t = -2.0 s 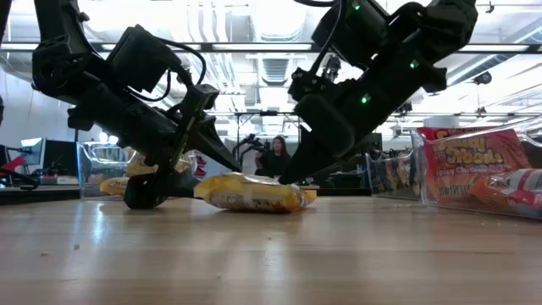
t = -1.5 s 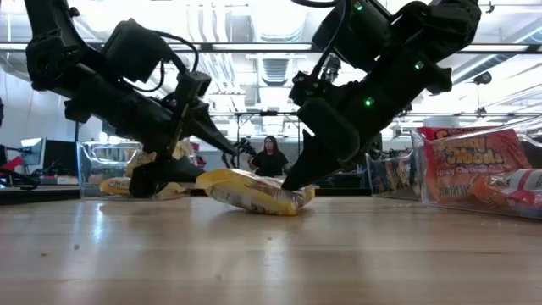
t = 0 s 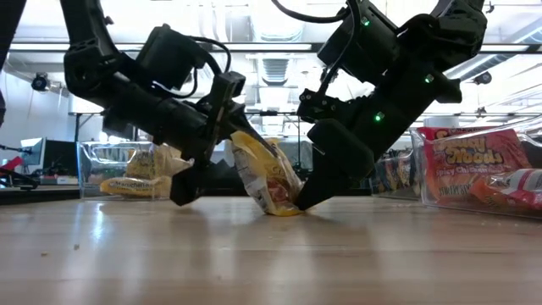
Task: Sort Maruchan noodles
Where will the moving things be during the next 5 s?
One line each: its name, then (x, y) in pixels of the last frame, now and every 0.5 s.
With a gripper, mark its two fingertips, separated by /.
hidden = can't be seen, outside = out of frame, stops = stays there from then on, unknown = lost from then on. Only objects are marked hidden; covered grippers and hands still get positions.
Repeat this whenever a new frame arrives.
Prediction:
yellow ramen packet: (267, 175) (263, 156) (259, 137) (244, 114) (187, 119) (141, 128) (137, 153) (134, 164) stops
robot's left gripper: (260, 187)/(273, 160) (259, 187)/(266, 172) (264, 167)/(269, 155) (238, 121)/(241, 114) (158, 92)/(161, 90) (131, 129)/(133, 130) (131, 142)/(133, 144) (126, 132)/(132, 137) (175, 100)/(183, 96) (218, 72)/(221, 61) (218, 48)/(218, 31)
robot's right gripper: (300, 230)/(300, 230) (303, 227)/(303, 227) (330, 198)/(330, 198) (331, 206)/(332, 206) (329, 203)/(329, 203) (328, 202)/(328, 202) (328, 202)/(328, 202) (328, 202)/(328, 202) (325, 170)/(325, 170) (345, 110)/(345, 113) (418, 15)/(422, 52)

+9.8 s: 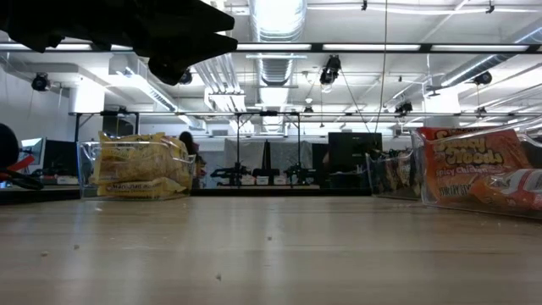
orange and red ramen packet: hidden hidden (488, 33) (498, 68) (508, 81) (519, 90) (523, 99) (518, 110) (510, 123) (500, 138) (495, 144)
robot's left gripper: (236, 44)/(233, 26) (236, 44)/(233, 25) (236, 45)/(233, 25) (239, 48)/(237, 31) (238, 63)/(236, 50) (231, 85)/(229, 74) (231, 86)/(229, 75) (231, 86)/(229, 74) (230, 88)/(228, 76) (227, 95)/(225, 84) (208, 84)/(199, 60)
robot's right gripper: outside outside outside (516, 49)/(534, 50) (494, 73)/(513, 72) outside outside (528, 108)/outside (478, 115)/(504, 111) (417, 75)/(446, 79) outside

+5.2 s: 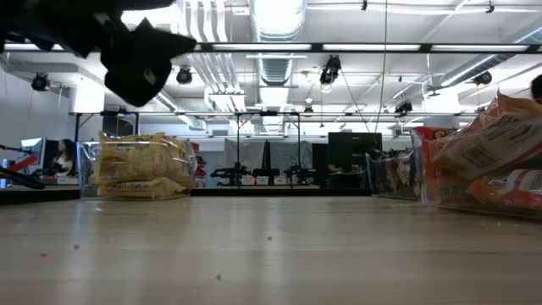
orange and red ramen packet: hidden hidden hidden (483, 197) (327, 206) (288, 208) (288, 210) (288, 204) (293, 200) (297, 209) (284, 204)
robot's left gripper: (194, 47)/(176, 12) (200, 38)/outside (228, 1)/outside outside outside (157, 116)/(135, 80) (153, 138)/(150, 101) (159, 148)/(159, 113) (199, 151)/(195, 107) (222, 180)/(224, 123) (167, 200)/(167, 142)
robot's right gripper: outside outside outside outside (346, 138)/(365, 152) (327, 176)/(338, 181) (315, 194)/(326, 199) (320, 255)/(328, 256) (325, 269)/(332, 269) (330, 276)/(337, 276) (330, 278)/(336, 277)

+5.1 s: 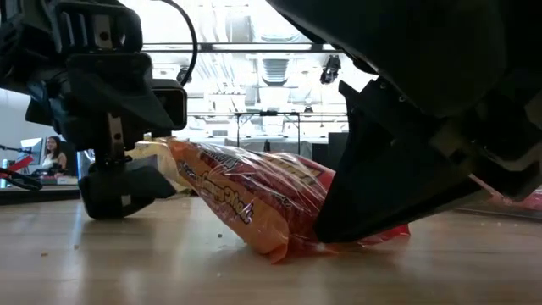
orange and red ramen packet: (285, 202) (288, 202) (290, 201) (284, 196) (285, 185) (290, 144) (292, 73) (303, 20) (332, 9) (380, 14) (428, 19)
robot's left gripper: (164, 202)/(163, 145) (201, 195)/(206, 149) (234, 183)/(240, 136) (238, 192)/(242, 144) (237, 180)/(239, 153) (251, 131)/(240, 105) (238, 69)/(213, 39) (274, 4)/outside outside (289, 4)/outside (267, 59)/(251, 32)
robot's right gripper: (331, 281)/(337, 280) (329, 292)/(335, 290) (327, 293)/(332, 291) (314, 270)/(319, 267) (317, 232)/(323, 230) outside/(340, 23) outside/(338, 7) outside/(333, 7) outside outside outside

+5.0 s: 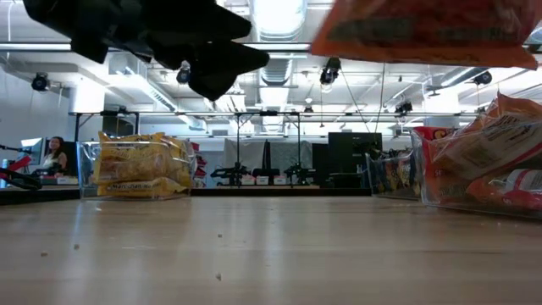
orange and red ramen packet: (495, 144) (495, 144) (495, 149) (492, 154) stops
orange and red ramen packet: (428, 19) (498, 19) (535, 20) (535, 79) (532, 103) (516, 122) (512, 126) stops
robot's left gripper: (267, 59)/(251, 32) (258, 86)/(250, 67) (258, 88)/(251, 70) (260, 90)/(256, 74) (262, 89)/(264, 75) (261, 90)/(264, 75) (198, 59)/(195, 41) (127, 25)/(117, 6) (122, 82)/(115, 69) (122, 88)/(116, 74) (122, 88)/(116, 74)
robot's right gripper: outside outside outside outside outside outside/(529, 59) outside/(434, 4) (451, 15)/(438, 27) (456, 60)/(443, 70) (474, 46)/(456, 56) (478, 31)/(461, 39)

